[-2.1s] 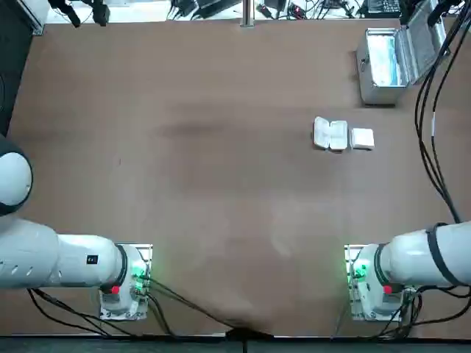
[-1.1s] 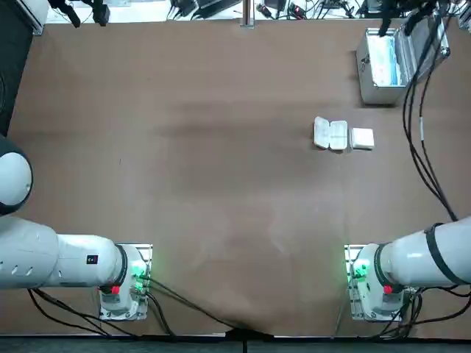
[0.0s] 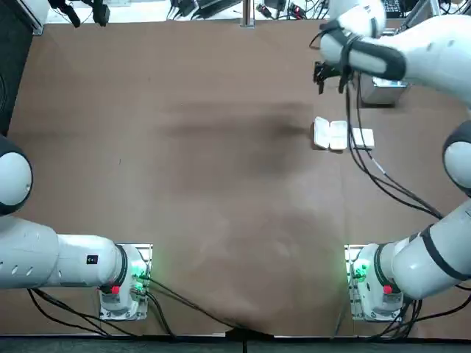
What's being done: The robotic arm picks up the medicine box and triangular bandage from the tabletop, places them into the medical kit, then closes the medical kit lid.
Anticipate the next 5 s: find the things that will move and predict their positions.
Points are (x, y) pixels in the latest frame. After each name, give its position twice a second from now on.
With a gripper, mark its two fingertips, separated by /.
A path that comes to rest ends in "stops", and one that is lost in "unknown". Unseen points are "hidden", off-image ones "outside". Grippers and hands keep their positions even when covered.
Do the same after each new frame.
white hinged medicine box: (330, 135) (330, 135) (330, 135) (330, 135) (334, 126) (338, 115) (342, 104) hidden hidden hidden hidden
right gripper: (321, 93)/(341, 93) (308, 115)/(326, 114) (308, 124)/(325, 122) (311, 127)/(321, 125) (319, 115)/(327, 114) (328, 100)/(335, 99) (338, 86)/(342, 85) (350, 72)/(355, 71) (364, 58)/(368, 58) (377, 45)/(382, 45) (382, 45)/(386, 45)

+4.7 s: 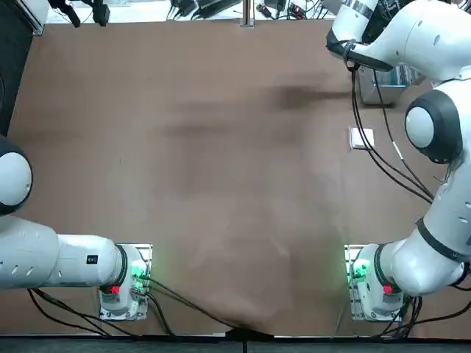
right gripper: (380, 43)/(385, 43) (383, 46)/(387, 46) (383, 49)/(387, 49) (383, 51)/(387, 51) (383, 55)/(388, 55) (384, 58)/(388, 58) (384, 60)/(389, 60) (385, 61)/(390, 61) (384, 61)/(393, 61) (381, 62)/(395, 62) (378, 60)/(395, 60)

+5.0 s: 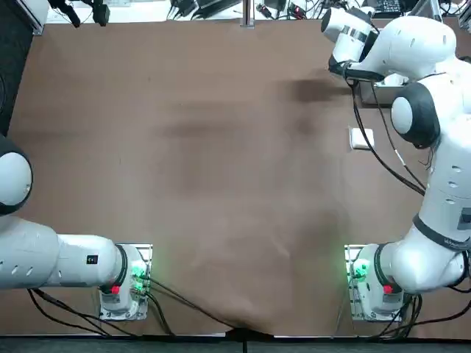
white triangular bandage packet: (362, 138) (362, 138) (362, 138) (362, 138) (362, 138) (362, 138) (362, 138) (362, 138) (361, 137) (358, 128) (357, 110)
right gripper: (378, 60)/(395, 60) (374, 51)/(392, 51) (364, 75)/(380, 70) (352, 102)/(366, 97) (345, 123)/(356, 119) (345, 131)/(354, 127) (347, 134)/(353, 131) (349, 135)/(352, 133) (349, 132)/(352, 130) (350, 119)/(353, 118) (355, 99)/(359, 98)

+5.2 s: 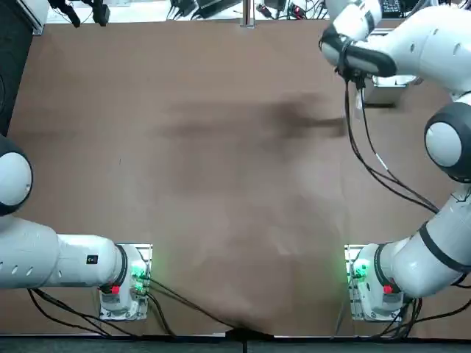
white triangular bandage packet: (359, 101) (364, 69) (389, 58) (399, 45) (402, 42) (403, 42) (403, 43) (403, 43) (402, 43) (401, 44) (397, 45)
right gripper: (359, 89)/(363, 88) (373, 56)/(378, 54) (392, 40)/(397, 39) (404, 30)/(408, 29) (408, 31)/(413, 30) (410, 33)/(415, 32) (411, 35)/(416, 34) (411, 35)/(416, 35) (411, 36)/(416, 35) (409, 37)/(414, 36) (406, 37)/(411, 37)

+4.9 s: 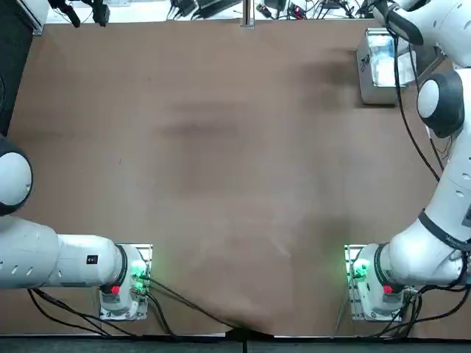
white triangular bandage packet: (398, 45) (393, 45) (388, 46) (388, 46) (387, 46) (387, 46) (387, 46) (387, 46) (387, 46) hidden hidden
silver medical kit with hinged lid: (401, 53) (401, 53) (401, 53) (401, 53) (401, 53) (401, 53) (401, 53) (400, 53) (392, 55) (386, 61) (385, 63)
right gripper: (407, 37)/(411, 37) (400, 37)/(408, 37) (394, 36)/(406, 35) (399, 28)/(413, 27) (410, 16)/(427, 16) (436, 12)/(453, 12) (451, 24)/(468, 23) (444, 31)/(461, 29) (425, 28)/(442, 21) (414, 23)/(430, 15) (402, 16)/(421, 10)

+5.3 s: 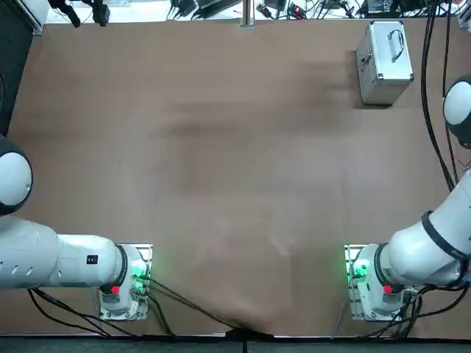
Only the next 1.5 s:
right gripper: (392, 11)/(414, 7) (383, 2)/(406, 1) (390, 4)/(416, 4) (398, 15)/(425, 15)

